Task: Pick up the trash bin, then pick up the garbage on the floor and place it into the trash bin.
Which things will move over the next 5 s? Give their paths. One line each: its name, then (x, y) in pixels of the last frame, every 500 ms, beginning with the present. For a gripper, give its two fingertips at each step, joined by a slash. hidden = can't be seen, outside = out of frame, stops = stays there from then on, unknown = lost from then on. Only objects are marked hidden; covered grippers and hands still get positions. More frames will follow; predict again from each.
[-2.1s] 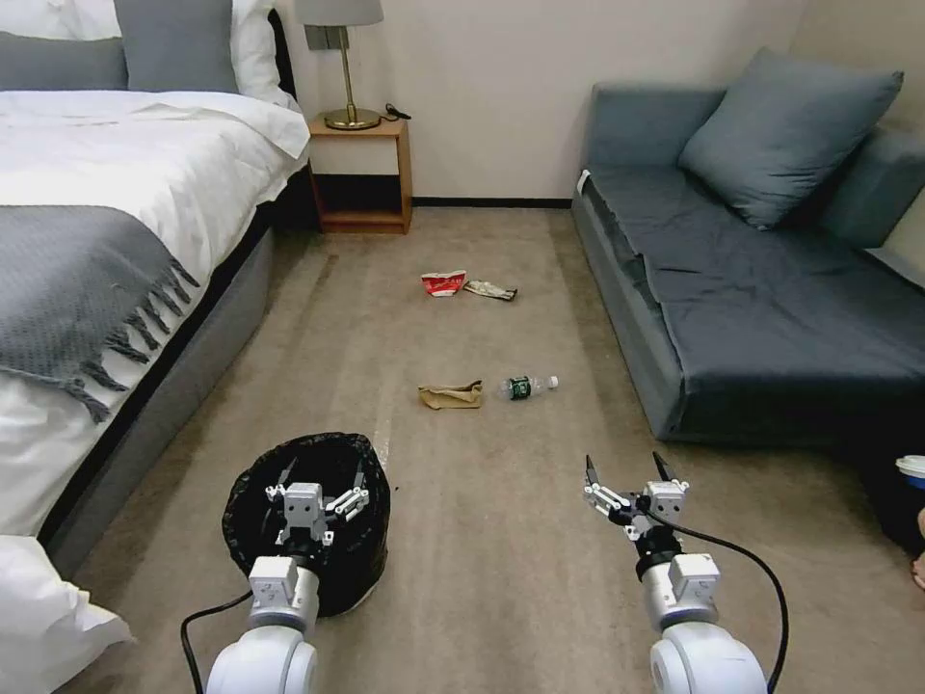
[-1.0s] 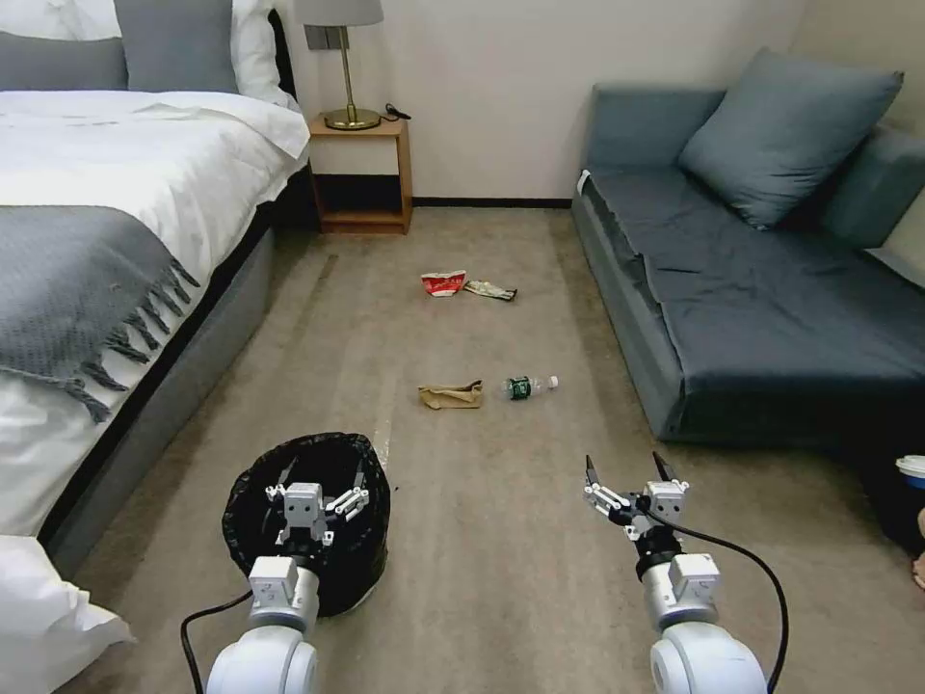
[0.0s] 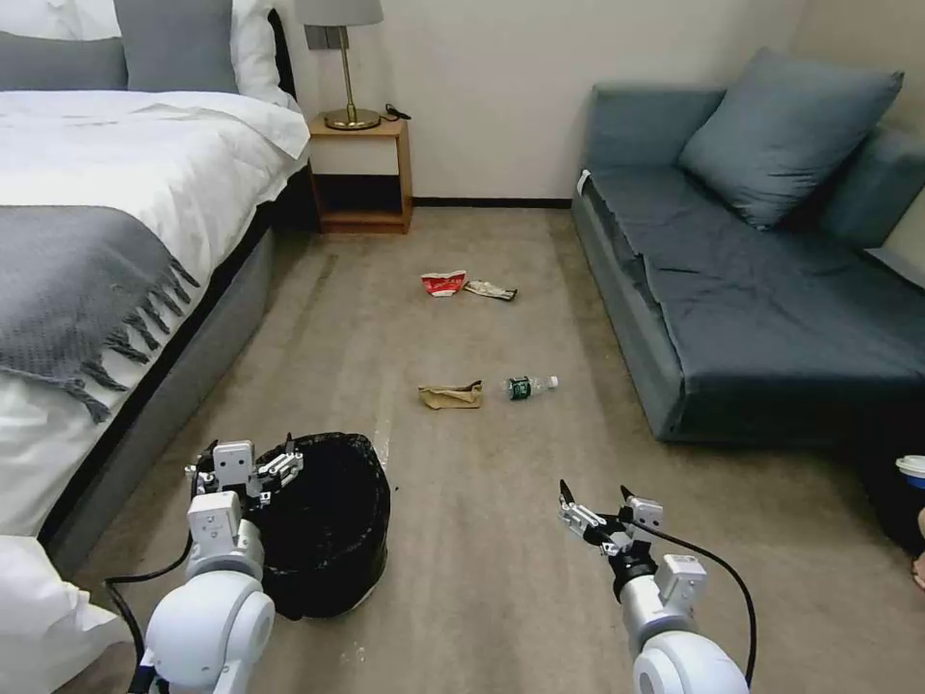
black-lined trash bin: (308, 523) (308, 523) (308, 523) (308, 523) (309, 523) (310, 520) (294, 516) (273, 504) (268, 495) stops
crumpled brown paper bag: (451, 396) (451, 396) (451, 396) (451, 396) (451, 396) (451, 396) (451, 396) (451, 396) (450, 399) (450, 403) (451, 416)
clear plastic bottle with green label: (528, 387) (528, 387) (528, 387) (528, 387) (528, 387) (528, 387) (528, 387) (528, 387) (528, 389) (528, 393) (531, 406)
robot's left gripper: (219, 446)/(291, 437) (193, 470)/(266, 461) (180, 497)/(252, 483) (203, 512)/(266, 497) (232, 513)/(265, 505) (247, 508)/(249, 508) (229, 494)/(230, 494) (199, 470)/(199, 470) (191, 463)/(191, 463) (199, 461)/(199, 461) (200, 464)/(201, 463)
robot's right gripper: (624, 488)/(565, 481) (634, 490)/(575, 483) (646, 487)/(587, 479) (645, 480)/(586, 472) (643, 478)/(584, 469) (643, 480)/(584, 470) (635, 474)/(577, 465) (631, 473)/(575, 464) stops

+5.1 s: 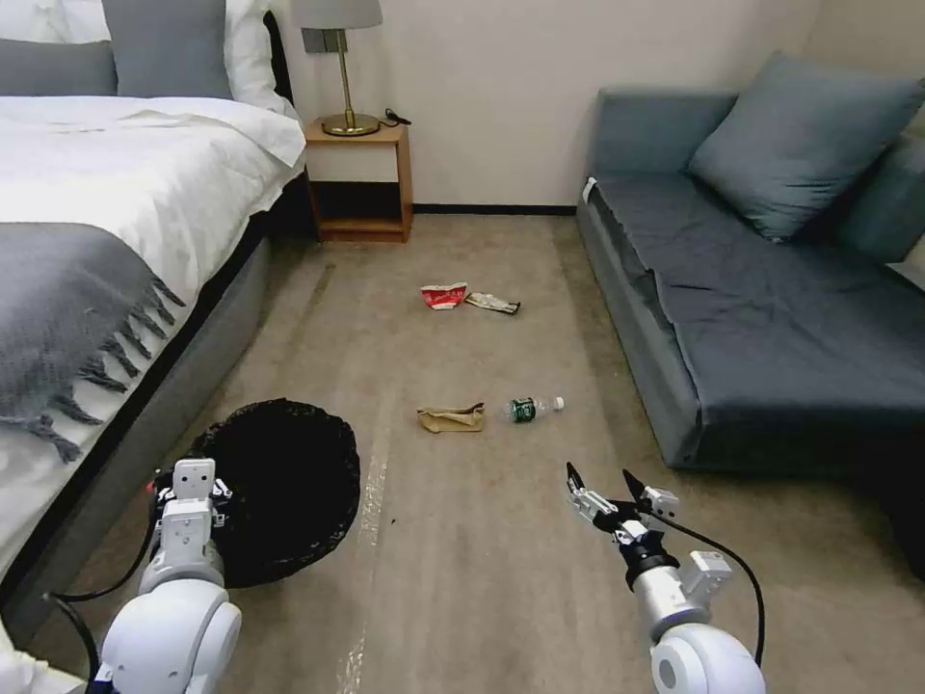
crumpled brown paper bag: (451, 419) (450, 444) (450, 468) (448, 506) (447, 542) (445, 570) (444, 595) (442, 616) stops
clear plastic bottle with green label: (532, 409) (536, 432) (540, 455) (544, 492) (548, 526) (552, 552) (555, 576) (558, 596) stops
red and white wrapper: (444, 296) (443, 309) (442, 321) (441, 340) (440, 358) (438, 371) (436, 382) (435, 392) stops
robot's right gripper: (626, 472)/(571, 465) (626, 473)/(572, 466) (626, 474)/(571, 467) (624, 475)/(570, 468) (622, 475)/(568, 468) (615, 478)/(562, 472) (594, 465)/(541, 471) (548, 452)/(508, 483) (455, 504)/(432, 554) (417, 579)/(405, 641) (422, 582)/(412, 642)

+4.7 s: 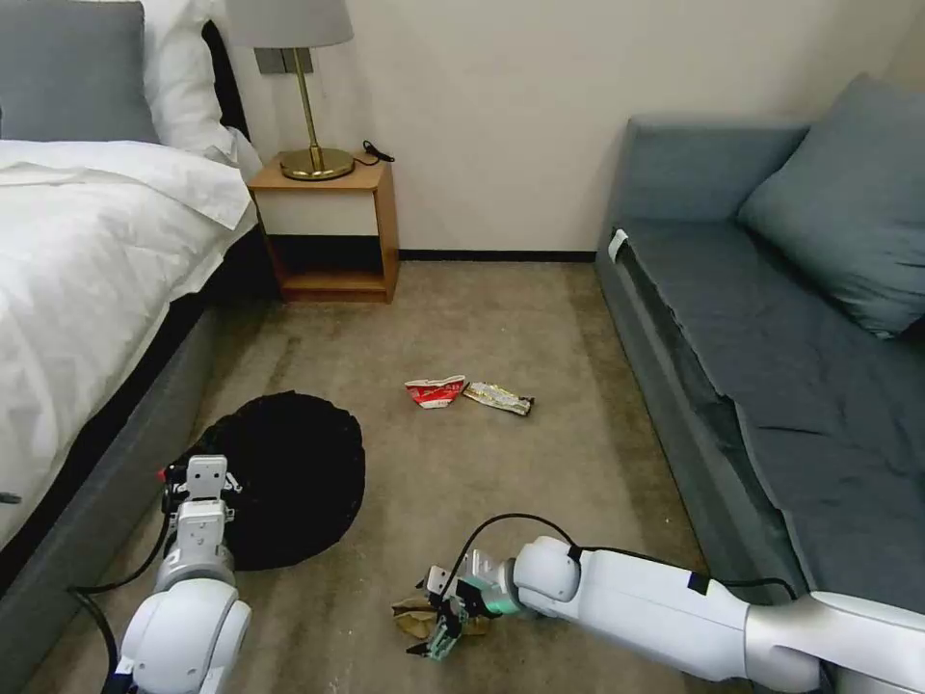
crumpled brown paper bag: (442, 616) (440, 617) (439, 618) (437, 613) (444, 554) (432, 455) (383, 392) (298, 425) (308, 457) (303, 490) (296, 500)
robot's left gripper: (210, 455)/(210, 455) (216, 457)/(216, 457) (216, 456)/(216, 456) (219, 457)/(219, 457) (223, 456)/(224, 456) (221, 455)/(221, 455) (226, 453)/(226, 453) stops
robot's right gripper: (418, 588)/(407, 651) (425, 579)/(417, 638) (425, 595)/(422, 625) (420, 607)/(420, 607) (432, 550)/(432, 551) (438, 421)/(438, 422) (357, 341)/(357, 341) (287, 409)/(287, 409) (299, 441)/(298, 441) (306, 431)/(291, 450) (340, 406)/(306, 451)

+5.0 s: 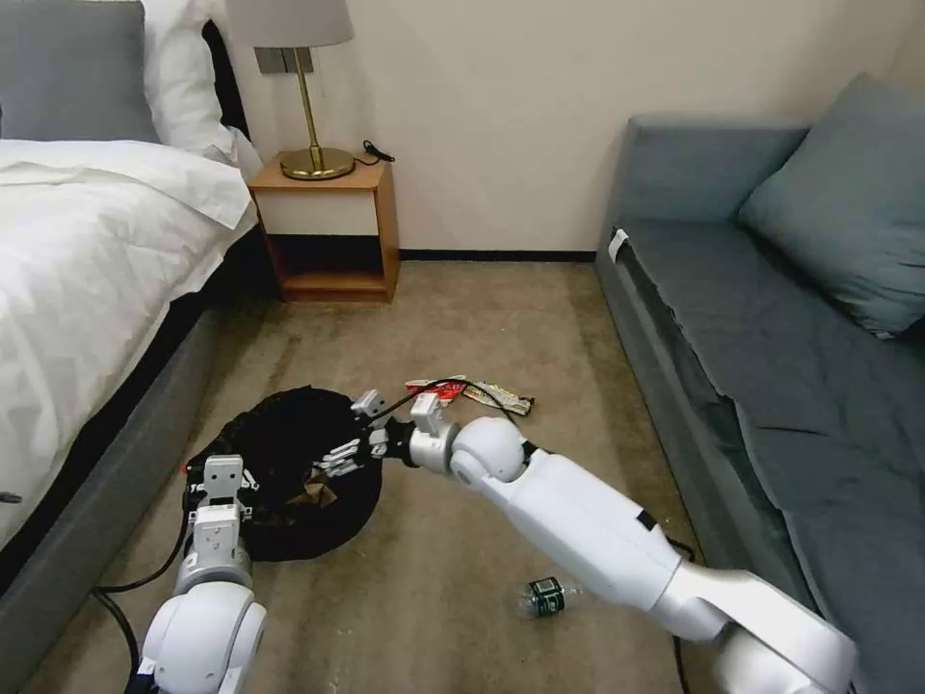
clear plastic bottle with green label: (558, 596) (558, 596) (558, 596) (558, 596) (558, 596) (558, 591) (555, 576) (536, 544) (457, 448) (388, 376) (363, 406)
robot's right gripper: (340, 406)/(306, 451) (430, 422)/(404, 467) (498, 513)/(484, 566) (522, 548)/(513, 605) (544, 558)/(539, 616) (552, 571)/(550, 611) (549, 581)/(548, 598) (546, 531)/(543, 545) (507, 419)/(502, 432) (385, 363)/(374, 374) (327, 411)/(314, 422)

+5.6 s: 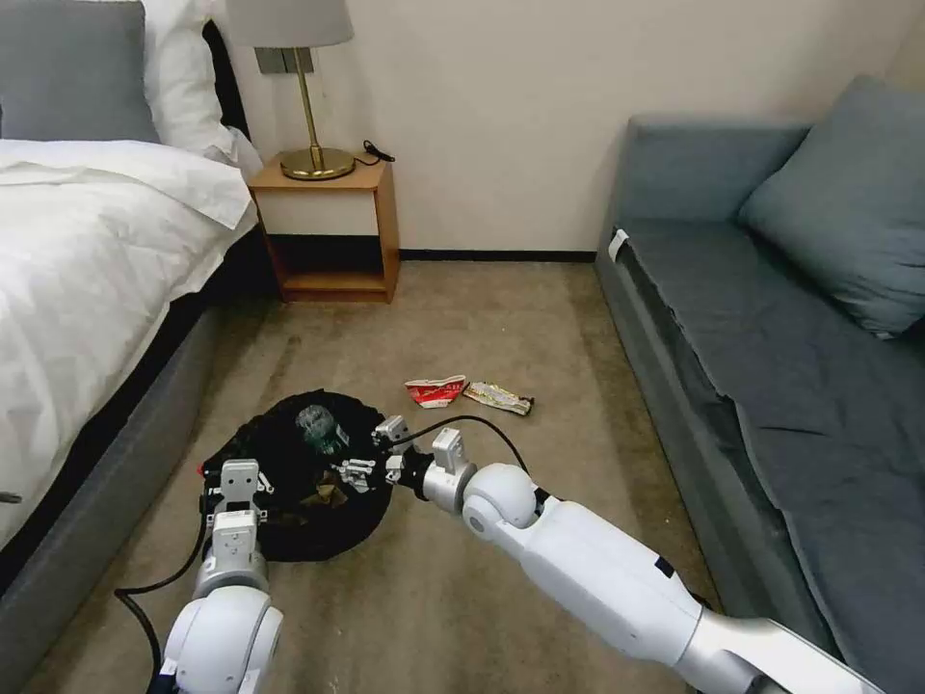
black-lined trash bin: (303, 477) (301, 476) (288, 476) (285, 477) (285, 479) stops
clear plastic bottle with green label: (332, 441) (302, 520) (299, 512) (296, 513) (295, 513) (296, 516) stops
red and white wrapper: (435, 392) (435, 392) (435, 392) (435, 392) (435, 392) (435, 392) (437, 396) (435, 403) (435, 418) (435, 444) (434, 470)
robot's left gripper: (243, 453)/(244, 453) (239, 453)/(239, 453) (226, 454)/(226, 454) (225, 456)/(225, 456) (223, 456)/(224, 456) (224, 458)/(225, 458) (226, 461)/(226, 461) stops
robot's right gripper: (348, 432)/(324, 453) (371, 416)/(329, 452) (431, 370)/(389, 391) (510, 368)/(468, 374) (544, 381)/(503, 382) (542, 385)/(501, 386) (541, 391)/(500, 393) stops

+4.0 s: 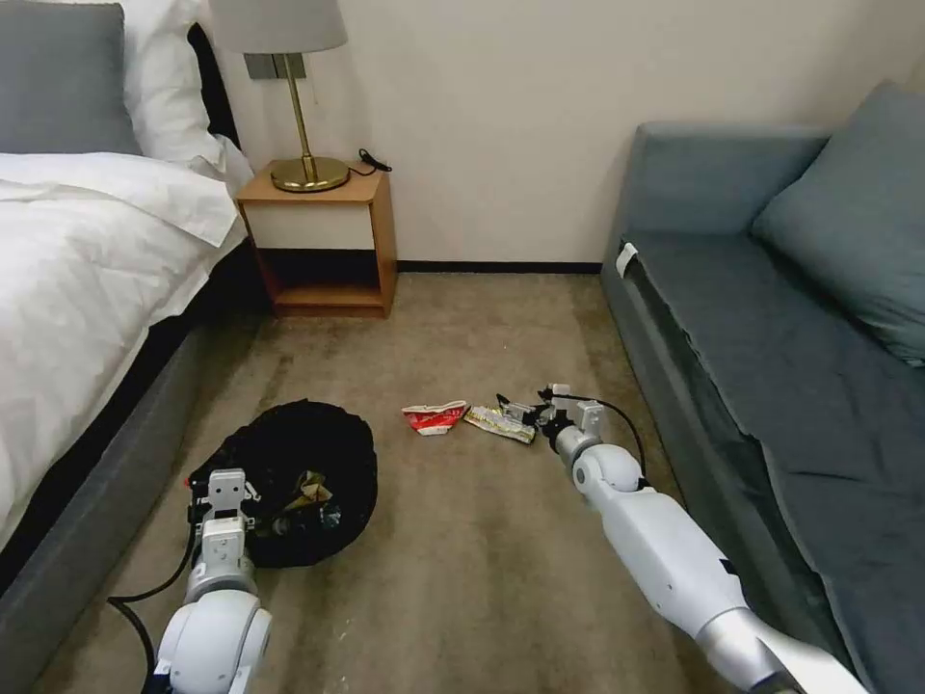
red and white wrapper: (435, 418) (435, 444) (434, 470) (433, 499) (432, 535) (431, 541) (431, 541) (431, 541) (430, 541) (428, 540) (429, 532)
robot's right gripper: (541, 392)/(501, 394) (538, 393)/(499, 396) (538, 395)/(499, 397) (539, 397)/(500, 400) (534, 400)/(495, 406) (503, 412)/(468, 433) (446, 465)/(422, 504) (436, 504)/(418, 548) (450, 511)/(434, 551) (441, 523)/(435, 539) (437, 527)/(437, 527)

